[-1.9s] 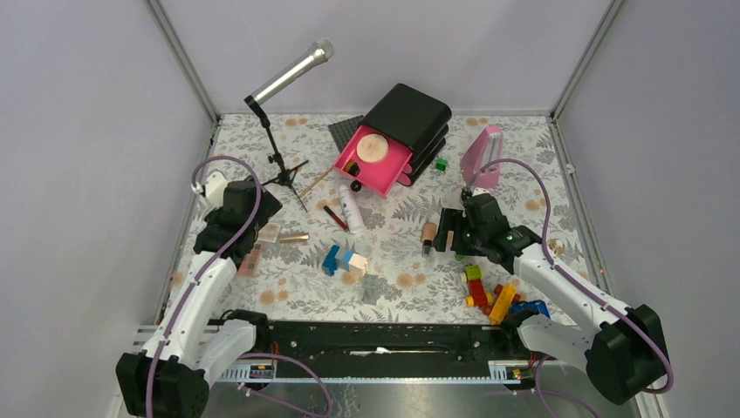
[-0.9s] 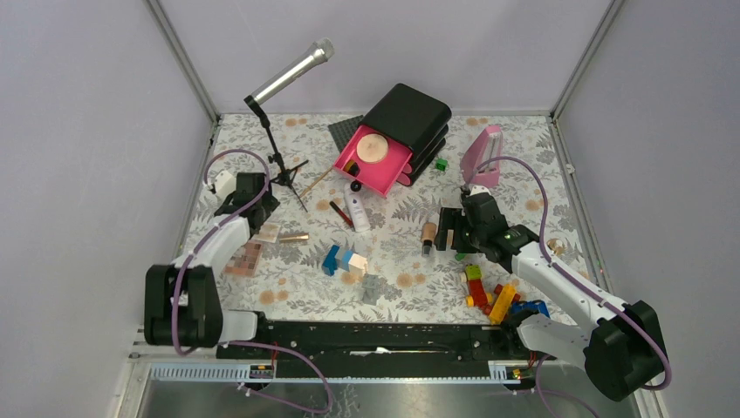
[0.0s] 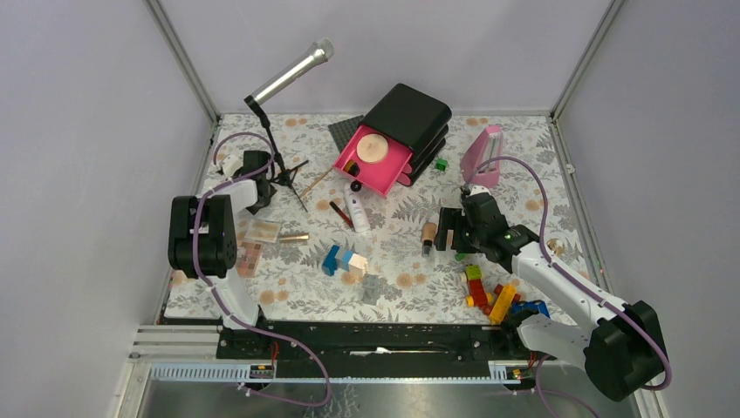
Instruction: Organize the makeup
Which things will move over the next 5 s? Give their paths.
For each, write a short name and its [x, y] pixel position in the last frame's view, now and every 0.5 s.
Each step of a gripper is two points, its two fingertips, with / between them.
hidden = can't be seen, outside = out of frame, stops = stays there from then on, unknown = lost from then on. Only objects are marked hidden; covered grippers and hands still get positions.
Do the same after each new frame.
robot's left gripper: [254, 207]/[263, 197] [258, 201]/[258, 201] [271, 199]/[271, 199] [324, 185]/[325, 185] [365, 157]/[369, 156] [342, 147]/[364, 143] [305, 153]/[324, 147] [302, 172]/[318, 166] [285, 171]/[302, 165] [305, 175]/[326, 173] [308, 176]/[326, 177]

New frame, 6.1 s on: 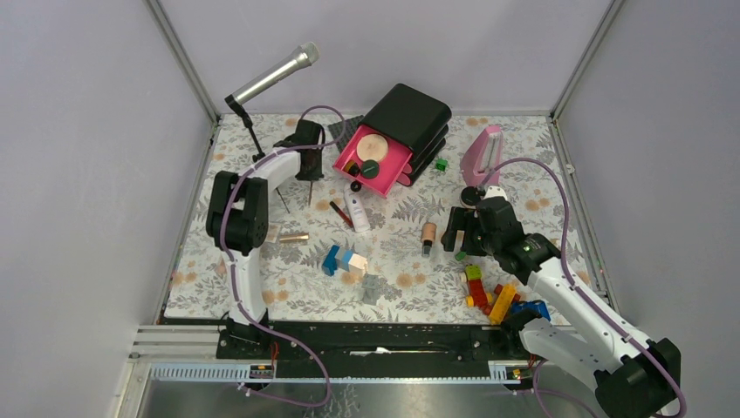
thin wooden makeup brush: [311, 186] [311, 180] [327, 164] [357, 167] [363, 168] [369, 168] [372, 168] [376, 166] stops
robot's left gripper: [312, 179]/[312, 179] [312, 165]/[313, 165] [331, 144]/[332, 144] [361, 158]/[362, 158] [373, 152]/[374, 153] [376, 155]/[377, 155] [380, 154]/[381, 154] [386, 153]/[386, 153] [390, 156]/[390, 156] [387, 155]/[395, 158] [365, 134]/[376, 137]

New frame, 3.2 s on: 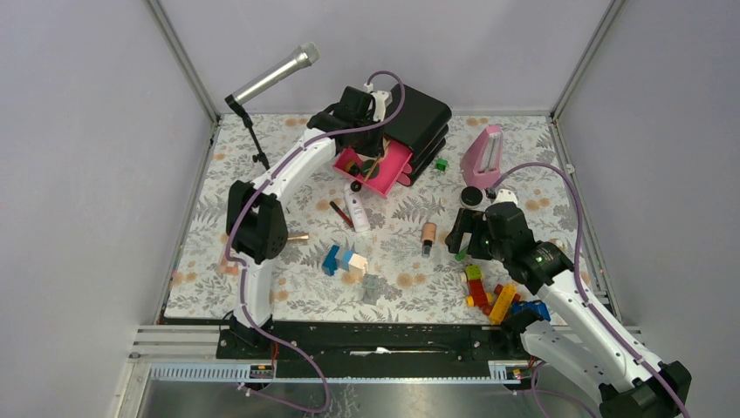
robot's left gripper: [382, 153]/[383, 154] [387, 154]/[388, 154] [389, 156]/[394, 157] [382, 152]/[391, 155] [343, 135]/[357, 137] [290, 178]/[315, 177] [267, 198]/[296, 195] [274, 205]/[303, 205] [278, 210]/[308, 210] [299, 203]/[328, 201] [301, 205]/[331, 202]
robot's right gripper: [447, 239]/[477, 243] [447, 239]/[477, 243] [447, 239]/[477, 243] [447, 239]/[477, 243] [449, 239]/[480, 243] [454, 233]/[485, 237] [459, 204]/[493, 209] [454, 218]/[487, 225] [444, 224]/[475, 231] [436, 214]/[467, 222] [432, 208]/[462, 217]

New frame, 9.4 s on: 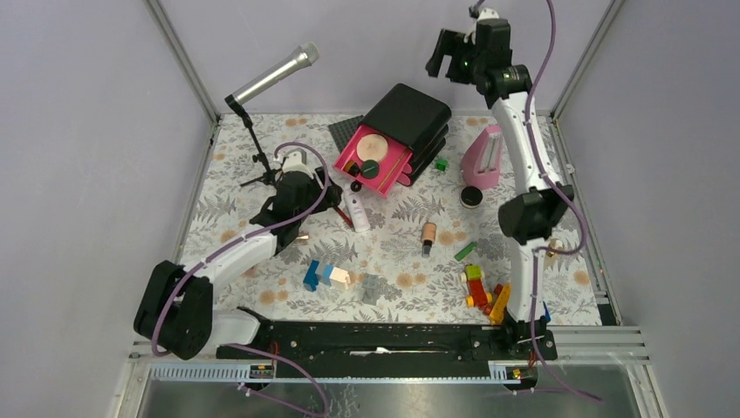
thin wooden makeup brush: [391, 171] [391, 171] [391, 171] [393, 166] [398, 156] hidden hidden hidden hidden hidden hidden
pink drawer with black knob: [372, 161] [372, 161] [372, 161] [375, 155] [384, 142] [397, 133] stops
round dark green compact: [369, 169] [369, 169] [369, 169] [372, 163] [378, 150] hidden hidden hidden hidden hidden hidden
round beige powder puff: [371, 148] [371, 148] [371, 148] [374, 144] [382, 135] hidden hidden hidden hidden hidden hidden
robot's left gripper: [322, 194]/[340, 189] [340, 194]/[352, 192] [351, 192]/[360, 192] [358, 191]/[365, 191] [364, 169]/[370, 169] [378, 146]/[384, 146] [370, 150]/[386, 154] [358, 149]/[376, 156] [364, 149]/[382, 159] [374, 153]/[381, 157] [363, 165]/[370, 168]
robot's right gripper: [428, 67]/[458, 72] [431, 82]/[453, 92] [418, 83]/[434, 89] [416, 96]/[428, 100] stops

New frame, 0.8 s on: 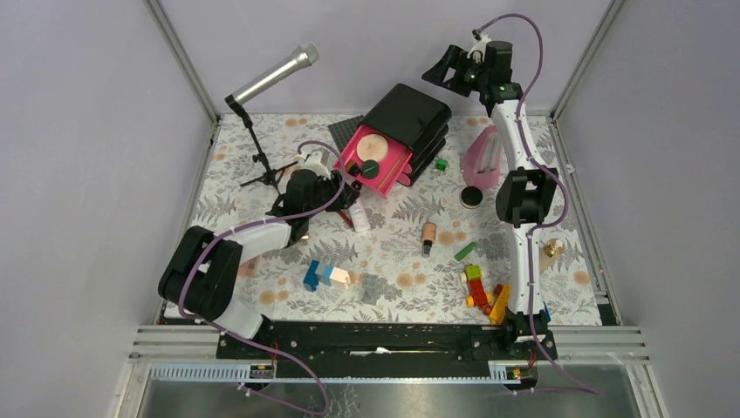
thin wooden makeup brush: [391, 171] [391, 171] [398, 156] hidden hidden hidden hidden hidden hidden hidden hidden
pink drawer with black knob: [372, 161] [372, 161] [380, 145] [393, 136] stops
pink drawer with black knob: [400, 148] [400, 148] [400, 148] [400, 148] [400, 148] [400, 148] [400, 148] [399, 149] [394, 152] [376, 165] [377, 169]
round dark green compact: [369, 169] [369, 169] [378, 150] hidden hidden hidden hidden hidden hidden hidden hidden
round beige powder puff: [371, 148] [371, 148] [381, 135] hidden hidden hidden hidden hidden hidden hidden hidden
robot's left gripper: [349, 193]/[358, 192] [356, 193]/[364, 193] [363, 169]/[369, 169] [375, 151]/[380, 151] [375, 148]/[387, 149] [358, 153]/[376, 160] [361, 148]/[379, 157] [374, 153]/[381, 157] [368, 159]/[375, 163] [355, 176]/[363, 180] [361, 186]/[369, 189]
robot's right gripper: [422, 77]/[441, 84] [414, 94]/[427, 100] [419, 97]/[429, 101] [418, 101]/[427, 104] [418, 101]/[428, 103] [415, 101]/[425, 105] [414, 100]/[425, 105] [414, 100]/[425, 104] [414, 100]/[425, 104] [415, 100]/[429, 106] [422, 86]/[441, 94]

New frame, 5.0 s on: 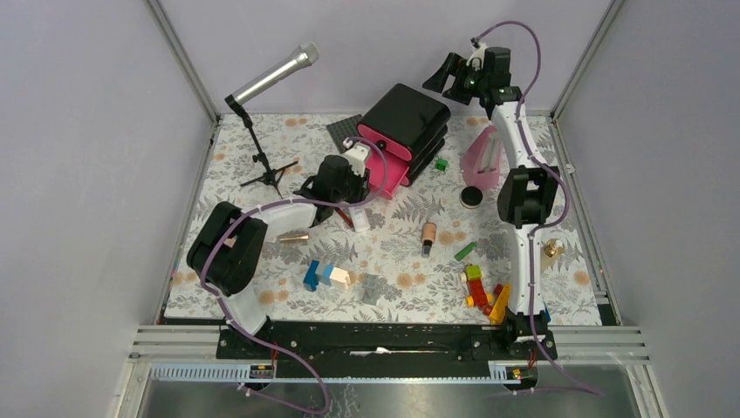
round black-lidded jar: [471, 196] [471, 196] [471, 196] [471, 196] [471, 196] [471, 196] [471, 196] [470, 196] [468, 197] [460, 198] [446, 197]
robot's left gripper: [361, 186]/[369, 190] [360, 188]/[378, 195] [353, 183]/[375, 187] [325, 190]/[352, 189] [303, 210]/[332, 208] [303, 200]/[332, 203] [302, 195]/[331, 199] [297, 194]/[326, 197] [295, 193]/[324, 196] [293, 201]/[321, 200] [281, 214]/[310, 210]
robot's right gripper: [422, 86]/[441, 93] [441, 74]/[465, 82] [452, 117]/[478, 128] [457, 163]/[483, 174] [457, 184]/[487, 193] [456, 198]/[485, 206] [457, 194]/[484, 201] [459, 192]/[482, 198] [460, 193]/[481, 199] [455, 194]/[476, 199] [419, 193]/[442, 194]

